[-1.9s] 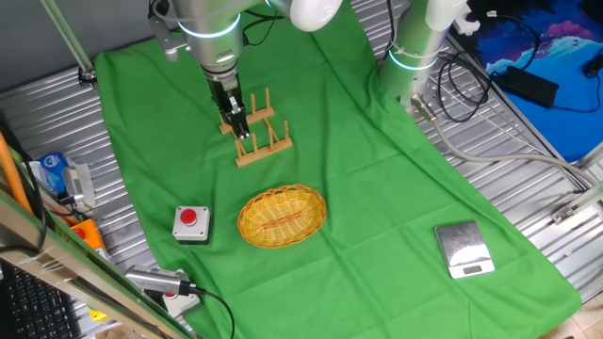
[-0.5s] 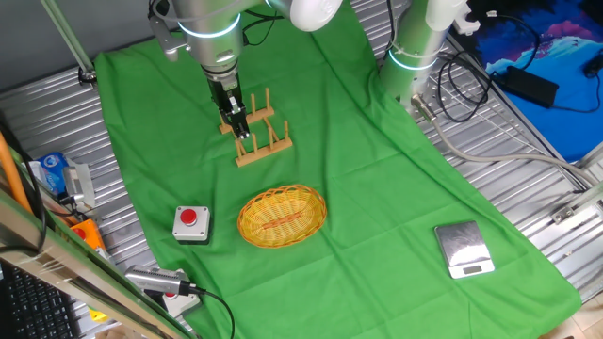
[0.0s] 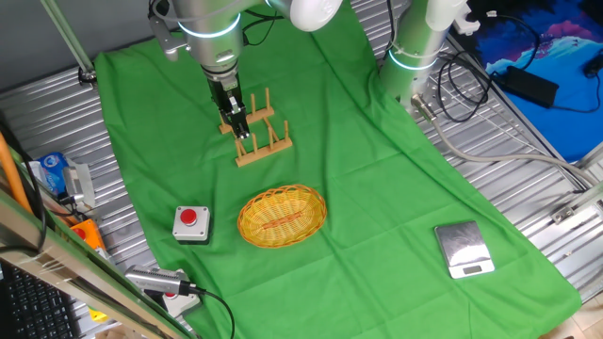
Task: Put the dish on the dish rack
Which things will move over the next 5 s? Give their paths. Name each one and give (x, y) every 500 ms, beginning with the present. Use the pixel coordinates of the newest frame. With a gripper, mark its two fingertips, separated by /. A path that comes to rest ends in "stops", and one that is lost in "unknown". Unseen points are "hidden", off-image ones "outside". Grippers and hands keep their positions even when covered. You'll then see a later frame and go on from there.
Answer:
gripper: (241, 138)/(224, 107) (241, 135)/(226, 112) (235, 128)/(231, 123) stops

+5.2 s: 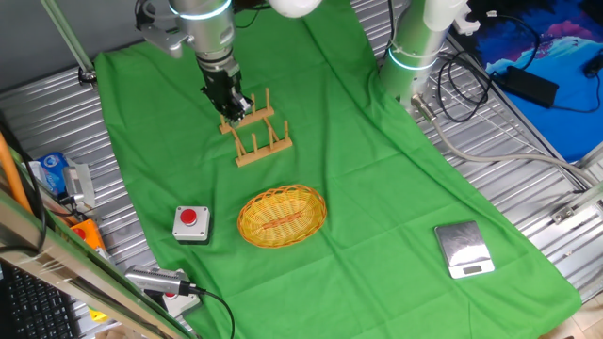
gripper: (234, 125)/(234, 125) (235, 125)/(235, 125) (235, 125)/(235, 125) (236, 127)/(236, 127) (245, 156)/(245, 156) (260, 178)/(260, 178) (269, 194)/(269, 194) (271, 192)/(271, 192) (271, 192)/(271, 192) (273, 195)/(273, 195) (286, 208)/(286, 208)

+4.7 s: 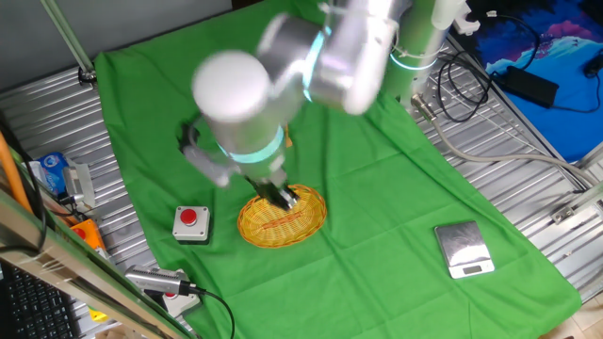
gripper: (278, 204)/(278, 204) (291, 210)/(291, 210) (294, 224)/(294, 224) (295, 226)/(295, 226) (296, 226)/(296, 226) (296, 226)/(296, 226) (296, 228)/(296, 228) (296, 227)/(296, 227) (299, 229)/(299, 229) (301, 236)/(301, 236) (299, 240)/(298, 239)

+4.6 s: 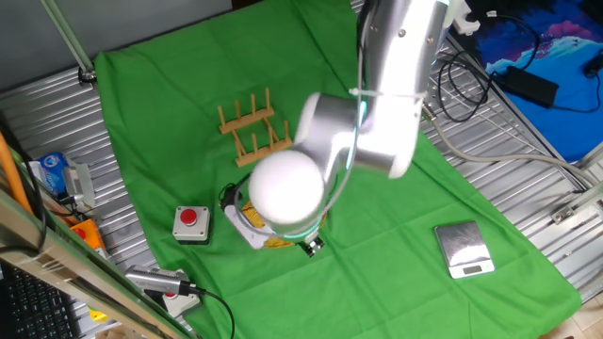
yellow oval wicker dish: (282, 216) (282, 216) (282, 216) (282, 216) (282, 216) (281, 216) (276, 218) (276, 214) (272, 210) stops
gripper: (300, 236)/(300, 236) (301, 243)/(296, 237) (300, 245)/(295, 238) (299, 245)/(294, 238) (297, 243)/(292, 237) (297, 244)/(292, 238) (295, 238)/(295, 237) (299, 226)/(298, 225) (296, 212)/(296, 211) stops

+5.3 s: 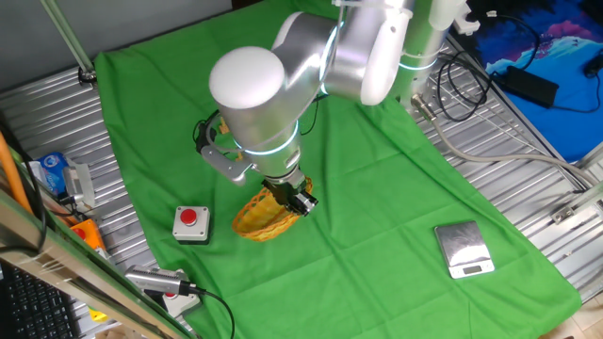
yellow oval wicker dish: (271, 208) (271, 202) (271, 195) (272, 180) (277, 156) (281, 140) (277, 131) (273, 126) stops
gripper: (297, 211)/(296, 211) (297, 211)/(296, 211) (296, 209)/(295, 209) (293, 178)/(292, 178) (297, 148)/(296, 147) (299, 132)/(299, 132) (294, 120)/(293, 120) (290, 116)/(289, 115) stops

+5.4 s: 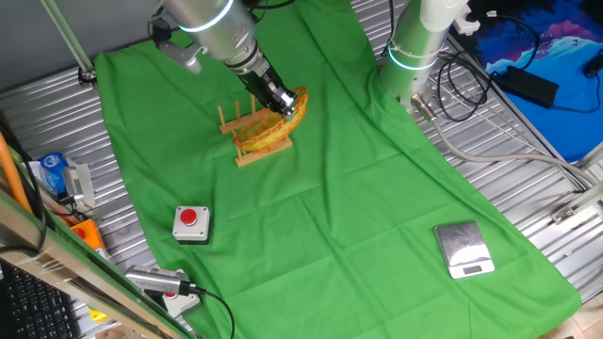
yellow oval wicker dish: (271, 121) (272, 121) (272, 121) (272, 121) (272, 121) (272, 121) (274, 108) (275, 96) (271, 94) (263, 102) (264, 104)
gripper: (289, 116)/(289, 116) (289, 117)/(288, 117) (289, 117)/(288, 117) (290, 116)/(289, 116) (290, 116)/(289, 116) (289, 116)/(288, 116) (288, 97)/(288, 97) (287, 79)/(287, 79) (280, 72)/(279, 73) (270, 72)/(270, 73) (268, 72)/(267, 72)

